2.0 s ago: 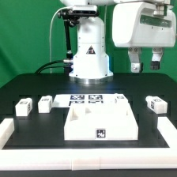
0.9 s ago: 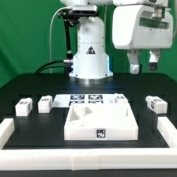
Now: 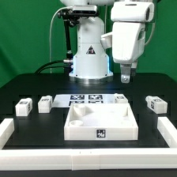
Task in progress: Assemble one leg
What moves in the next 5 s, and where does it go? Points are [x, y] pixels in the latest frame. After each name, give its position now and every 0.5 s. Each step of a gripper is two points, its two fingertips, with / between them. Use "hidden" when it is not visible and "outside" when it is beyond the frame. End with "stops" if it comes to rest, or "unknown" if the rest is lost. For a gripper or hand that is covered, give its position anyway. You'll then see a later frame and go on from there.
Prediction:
white square tabletop: [101, 121] [101, 121] [101, 121] [101, 121] [101, 122] [105, 124] [105, 124] [111, 127] [124, 133] [129, 134] [129, 134]
gripper: [126, 81]/[130, 76] [116, 89]/[112, 81] [111, 94]/[107, 86] [101, 116]/[98, 104] [101, 117]/[98, 105] [100, 112]/[99, 110] [100, 112]/[99, 110] [102, 113]/[101, 112] [113, 119]/[112, 118] [120, 122]/[119, 121] [124, 121]/[124, 120]

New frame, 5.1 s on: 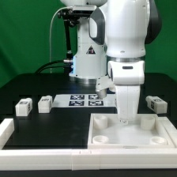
gripper: [124, 122]/[124, 120] [125, 127]/[123, 116] [125, 127]/[123, 115] [124, 119]/[125, 109] [132, 103]/[138, 95] [125, 102]/[141, 96] [128, 95]/[152, 93] [151, 91]/[174, 88] [152, 90]/[174, 88] [148, 95]/[170, 92] [148, 101]/[169, 98]

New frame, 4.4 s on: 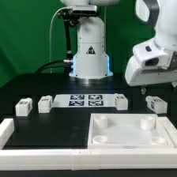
white table leg with tags: [157, 105] [157, 105] [157, 105] [157, 105] [156, 104] [154, 97] [155, 80] [158, 84] [152, 76] [146, 86] [143, 96]
gripper: [148, 94]/[170, 91] [147, 100]/[169, 96] [147, 105]/[169, 102] [150, 105]/[165, 103] [152, 105]/[162, 103] [150, 99]/[159, 98] [150, 78]/[160, 77] [152, 83]/[163, 82] [146, 76]/[157, 74] [146, 81]/[158, 79] [133, 92]/[145, 92]

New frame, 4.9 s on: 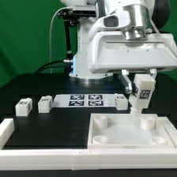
white table leg with tags: [142, 93] [151, 104] [160, 114] [164, 122] [162, 124] [162, 124] stops
gripper: [135, 91]/[147, 91] [138, 94]/[151, 93] [156, 114]/[168, 112] [158, 123]/[171, 121] [152, 124]/[165, 122] [145, 127]/[171, 122] [144, 127]/[172, 122] [144, 123]/[174, 118] [148, 120]/outside [148, 122]/[173, 115] [154, 120]/[168, 117]

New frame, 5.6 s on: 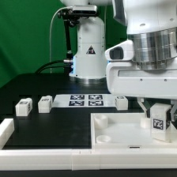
gripper: [153, 118]/[169, 119] [161, 116]/[170, 121] [156, 114]/[175, 123] [150, 117]/outside [147, 121]/outside [154, 121]/[171, 118] [155, 119]/[171, 120] [158, 118]/[170, 122] [157, 117]/[173, 123] [149, 118]/outside [149, 120]/outside

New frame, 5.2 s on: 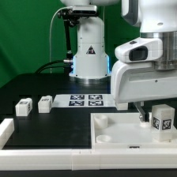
gripper: [149, 121]/outside [157, 120]/[172, 118] [156, 119]/[172, 120] [157, 119]/[170, 122] [156, 118]/[173, 123] [147, 122]/outside [146, 124]/[175, 119] [154, 122]/[169, 121] [155, 120]/[168, 123] [155, 119]/[169, 124] [148, 120]/outside

